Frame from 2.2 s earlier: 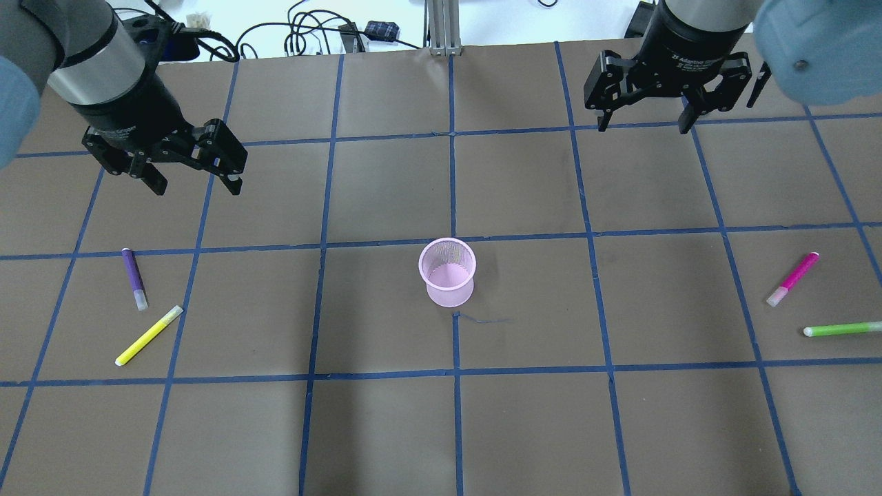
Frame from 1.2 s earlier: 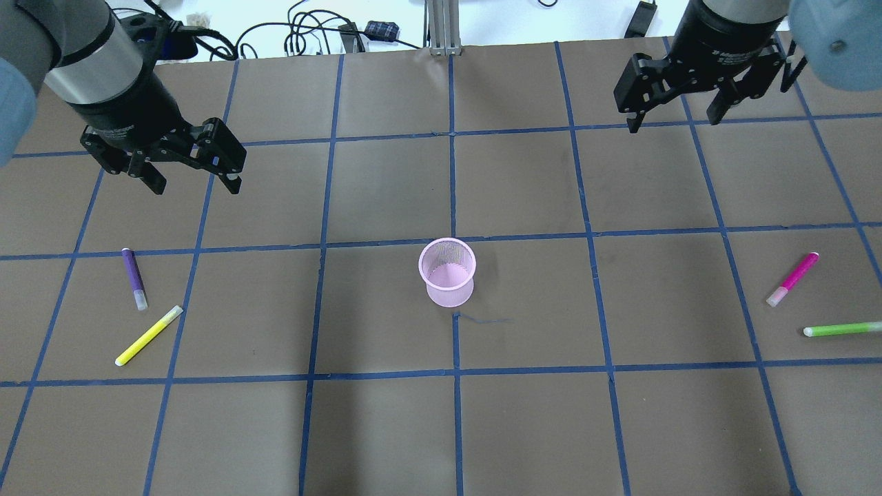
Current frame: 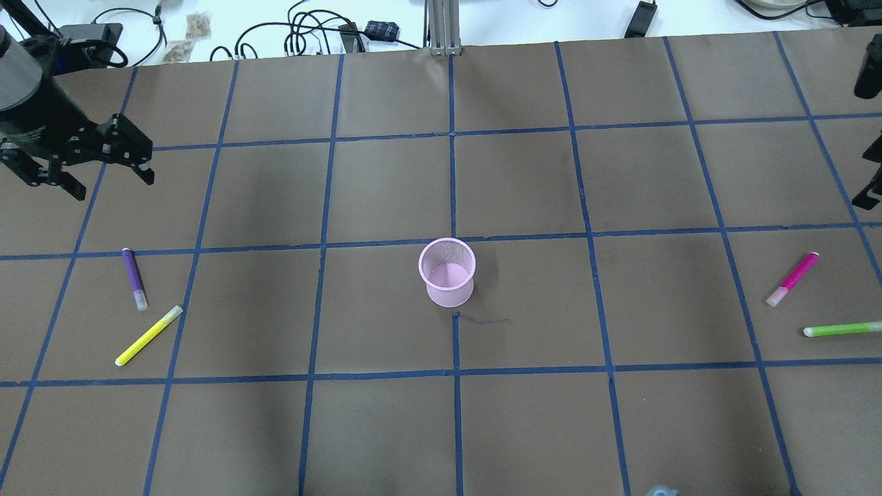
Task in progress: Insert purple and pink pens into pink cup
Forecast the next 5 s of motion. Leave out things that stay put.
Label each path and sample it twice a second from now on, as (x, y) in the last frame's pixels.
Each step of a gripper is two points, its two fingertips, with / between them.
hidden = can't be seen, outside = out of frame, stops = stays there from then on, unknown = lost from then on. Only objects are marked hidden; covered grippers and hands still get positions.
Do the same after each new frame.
purple pen: (134, 278) (134, 278) (134, 278) (134, 278) (134, 278) (134, 278) (134, 278) (118, 251) (110, 222) (127, 197) (152, 182)
pink pen: (792, 278) (792, 278) (792, 278) (792, 278) (792, 278) (793, 278) (796, 269) (788, 222) (758, 183) (660, 182) (587, 192)
robot's left gripper: (89, 196)/(152, 181) (54, 222)/(110, 201) (71, 239)/(122, 219) (85, 252)/(132, 231) (101, 261)/(143, 241) (112, 263)/(144, 248) (125, 259)/(134, 255) (110, 238)/(119, 234) (98, 199)/(107, 195) (118, 168)/(127, 166) (143, 151)/(153, 149)
robot's right gripper: (858, 205)/(868, 162) (848, 247)/(820, 200) (841, 269)/(799, 227) (826, 282)/(785, 243) (817, 290)/(782, 256) (810, 278)/(792, 261) (814, 259)/(807, 252) (822, 210)/(815, 202) (791, 170)/(784, 162) (701, 167)/(695, 157) (587, 203)/(584, 192)

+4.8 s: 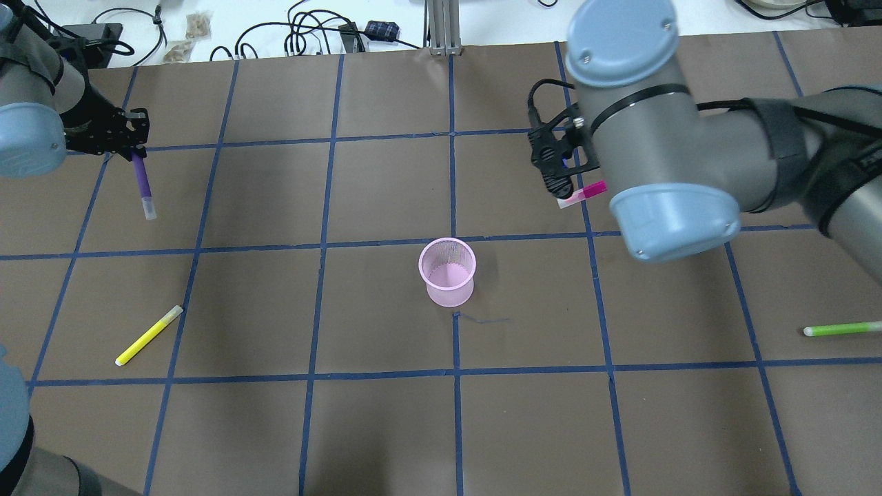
purple pen: (142, 185) (167, 177) (182, 174) (196, 167) (211, 158) (232, 151) (268, 146) (381, 181) (437, 221) (443, 231) (445, 245)
pink pen: (587, 192) hidden hidden hidden hidden hidden (456, 265) stops
robot's left gripper: (132, 157)/(142, 154) (157, 147)/(166, 145) (170, 146)/(180, 143) (187, 137)/(197, 134) (198, 126)/(207, 123) (210, 120)/(220, 117) (266, 114)/(276, 111) (360, 149)/(370, 145) (408, 185)/(417, 179) (411, 198)/(420, 192) (409, 213)/(417, 208)
robot's right gripper: (629, 183)/(624, 173) (543, 230)/(542, 219) (495, 250)/(494, 239) (484, 260)/(483, 250) (478, 262)/(475, 244) (493, 248)/(489, 192) (594, 185)/(608, 125) (650, 158)/(698, 110) (638, 151)/(713, 133) (611, 151)/(690, 154) (616, 153)/(695, 155)

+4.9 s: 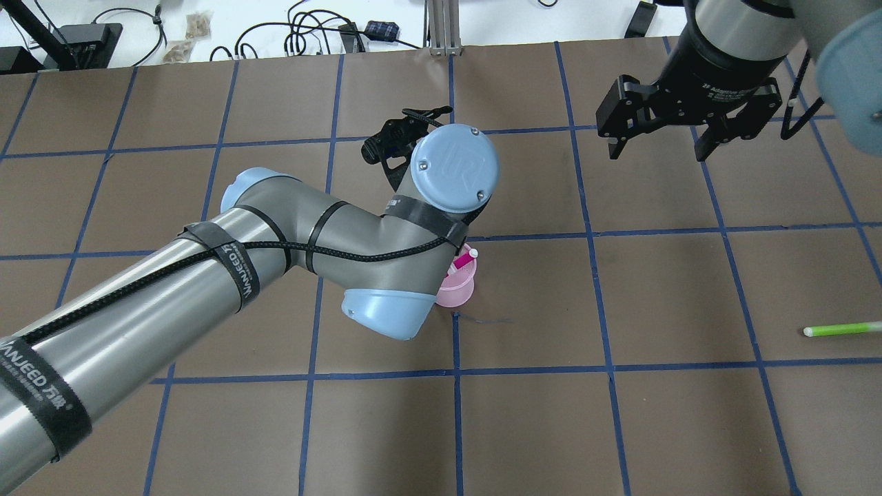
purple pen: (445, 245) hidden hidden hidden hidden hidden (442, 267) stops
robot's left gripper: (409, 212)/(418, 207) (406, 216)/(414, 211) (413, 219)/(421, 214) (421, 230)/(429, 224) (423, 239)/(441, 226) (402, 220)/(450, 192) (341, 184)/(397, 168) (262, 173)/(325, 160) (199, 168)/(264, 156) (192, 191)/(257, 179) (182, 203)/(250, 192)
robot's right gripper: (614, 152)/(693, 155) (614, 141)/(691, 144) (604, 129)/(680, 133) stops

